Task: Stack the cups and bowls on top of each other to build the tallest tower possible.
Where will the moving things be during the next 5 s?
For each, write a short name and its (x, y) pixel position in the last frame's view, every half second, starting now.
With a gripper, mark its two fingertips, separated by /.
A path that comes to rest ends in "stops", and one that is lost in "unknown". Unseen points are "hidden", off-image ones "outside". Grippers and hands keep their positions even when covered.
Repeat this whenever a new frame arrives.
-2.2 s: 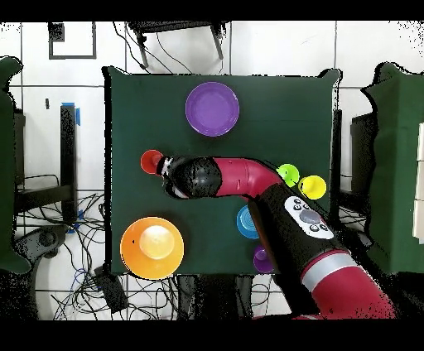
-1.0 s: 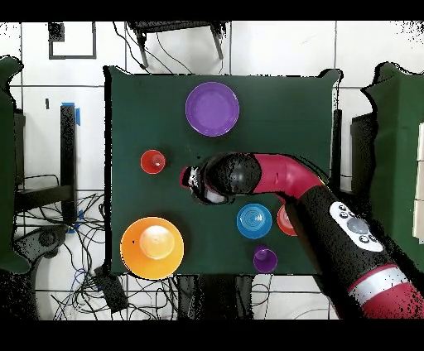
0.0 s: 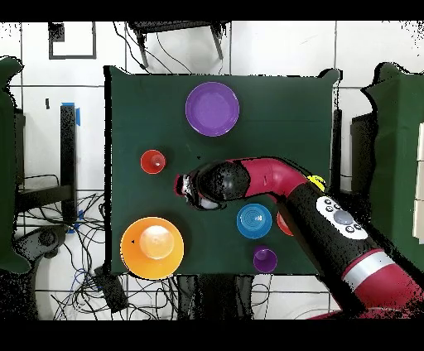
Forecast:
gripper: (181, 187)/(193, 188) (176, 199)/(188, 200) (165, 212)/(177, 212) (157, 215)/(169, 214) (152, 217)/(164, 215) (154, 215)/(166, 213) (154, 215)/(166, 214) (159, 214)/(159, 214) (158, 211)/(158, 211) (157, 207)/(159, 207) (155, 209)/(166, 208)

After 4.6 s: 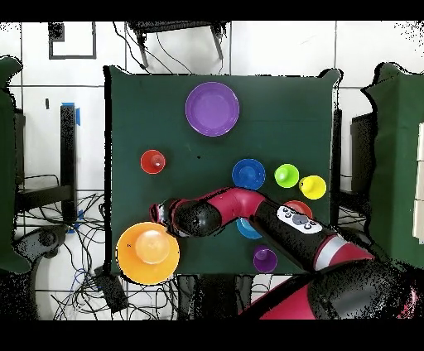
large orange bowl: (148, 253) (148, 253) (147, 253) (144, 256) (139, 258) (133, 255) (134, 243) (139, 230) (142, 209) (147, 188) (148, 181)
red cup: (153, 162) (153, 162) (153, 162) (153, 162) (153, 162) (153, 162) (153, 162) (153, 162) (155, 158) (159, 148) (167, 136)
gripper: (156, 207)/(161, 206) (156, 211)/(167, 210) (164, 228)/(175, 227) (159, 240)/(170, 239) (159, 249)/(166, 248) (159, 244)/(159, 244) (161, 236)/(161, 236) (166, 220)/(166, 220) (168, 200)/(168, 200) (176, 180)/(176, 180) (177, 171)/(177, 171)

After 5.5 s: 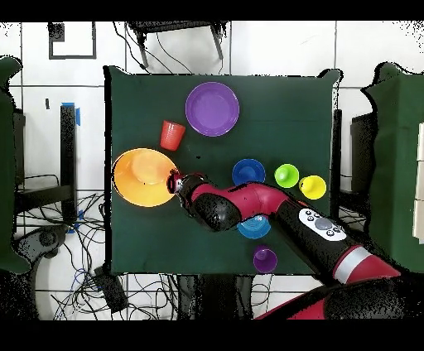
large orange bowl: (146, 178) (152, 167) (159, 153) (174, 134) (187, 95) (202, 62) (226, 50) (250, 39) (271, 24) (296, 33) (309, 55)
red cup: (172, 135) (182, 138) (197, 143) (206, 155) (210, 162) (212, 164) stops
gripper: (175, 170)/(175, 170) (183, 160)/(183, 160) (193, 146)/(193, 146) (210, 128)/(210, 128) (223, 89)/(223, 89) (240, 53)/(240, 53) (264, 43)/(264, 43) (286, 38)/(286, 38) (300, 26)/(300, 26) (334, 37)/(334, 37) (328, 77)/(328, 77)

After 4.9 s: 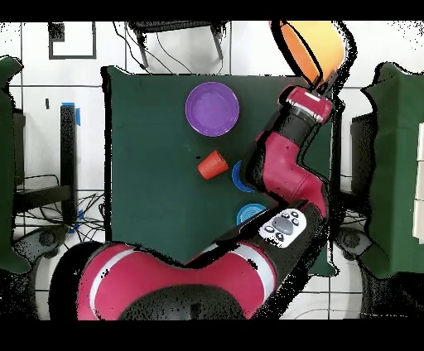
large orange bowl: (313, 50) (296, 75) (288, 83) (284, 88) (278, 101) (278, 110) (279, 114) (282, 115) (283, 115) (284, 122) (287, 132)
gripper: (330, 73)/(330, 73) (310, 95)/(310, 95) (298, 104)/(298, 104) (293, 110)/(293, 110) (286, 121)/(286, 121) (287, 130)/(287, 130) (288, 133)/(288, 133) (290, 135)/(290, 135) (290, 137)/(290, 137) (288, 146)/(288, 146) (290, 156)/(290, 156)

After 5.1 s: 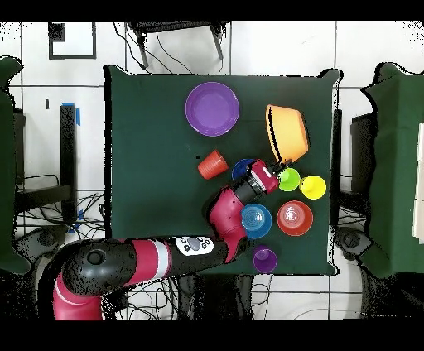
large orange bowl: (288, 134) (288, 137) (284, 135) (275, 132) (264, 135) (263, 134) (259, 143) (259, 149) (255, 152) stops
gripper: (291, 158)/(291, 158) (292, 162)/(292, 162) (287, 156)/(287, 156) (281, 150)/(282, 151) (275, 145)/(285, 154) (274, 149)/(284, 158) (264, 156)/(274, 162) (265, 167)/(276, 171) (256, 175)/(268, 178) (252, 181)/(264, 183) (249, 180)/(260, 183)

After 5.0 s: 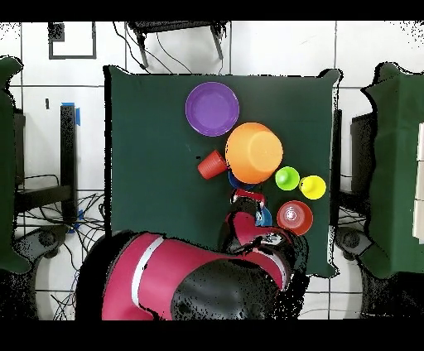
large orange bowl: (254, 153) (253, 147) (257, 143) (262, 144) (262, 144) (263, 142) (268, 136) (271, 133) (277, 127) stops
red cup: (213, 165) (208, 159) (195, 153) (180, 150) (176, 149) (181, 150) (189, 152) (197, 154) stops
dark blue bowl: (244, 174) (238, 167) (235, 163) (237, 163) (237, 163) (237, 162) (238, 160) (240, 158) (242, 153) (229, 170) (225, 164)
gripper: (247, 179)/(259, 182) (242, 173)/(253, 177) (245, 169)/(257, 174) (242, 159)/(254, 164) (239, 158)/(250, 163) (238, 151)/(249, 156) (246, 144)/(257, 149) (244, 142)/(255, 147) (242, 136)/(253, 142) (246, 125)/(258, 130) (251, 118)/(263, 123)

